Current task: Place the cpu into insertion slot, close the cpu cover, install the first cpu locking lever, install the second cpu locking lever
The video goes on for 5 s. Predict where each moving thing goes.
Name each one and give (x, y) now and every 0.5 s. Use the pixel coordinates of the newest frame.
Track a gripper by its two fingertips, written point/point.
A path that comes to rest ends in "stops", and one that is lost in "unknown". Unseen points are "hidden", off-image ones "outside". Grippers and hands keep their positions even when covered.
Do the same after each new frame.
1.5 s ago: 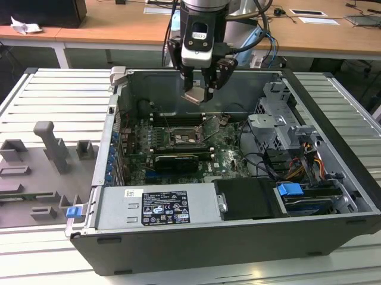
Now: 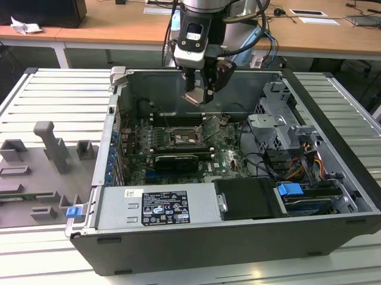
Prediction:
silver CPU: (196, 96) (196, 97) (196, 97) (196, 98) (196, 98) (197, 99) (197, 100) (197, 101) (198, 102) (197, 106) (196, 109)
gripper: (206, 104)/(191, 94) (206, 104)/(192, 94) (206, 105)/(192, 94) (206, 106)/(194, 94) (205, 106)/(194, 95) (205, 108)/(196, 95) (204, 109)/(197, 96) (204, 110)/(198, 97) (202, 112)/(198, 99) (202, 114)/(198, 101) (200, 118)/(197, 105)

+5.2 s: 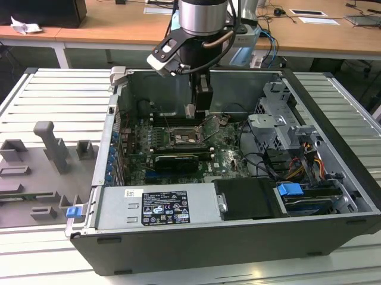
silver CPU: (196, 110) (194, 113) (192, 114) (190, 115) (190, 117) (190, 119) (190, 121) (189, 125) (188, 128) (187, 130) (186, 132)
gripper: (199, 120)/(196, 107) (197, 123)/(195, 110) (195, 123)/(192, 110) (194, 124)/(191, 111) (193, 125)/(191, 113) (193, 127)/(190, 115) (193, 131)/(190, 118) (192, 134)/(190, 122) (190, 137)/(188, 124) (189, 140)/(187, 127) (188, 139)/(186, 127)

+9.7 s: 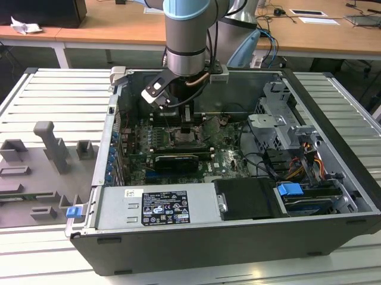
gripper: (186, 134)/(186, 134) (186, 133)/(186, 133) (186, 132)/(186, 132) (191, 132)/(191, 132) (191, 131)/(191, 130) (191, 130)/(191, 129) (191, 129)/(191, 129) (192, 128)/(191, 128) (192, 127)/(192, 127) stops

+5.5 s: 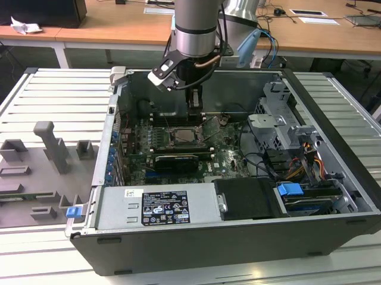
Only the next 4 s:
gripper: (192, 122)/(192, 122) (192, 121)/(192, 121) (192, 120)/(192, 120) (192, 119)/(192, 119) (192, 119)/(192, 119) (192, 119)/(192, 119) (192, 118)/(192, 118) (199, 118)/(199, 118) (203, 118)/(203, 118)

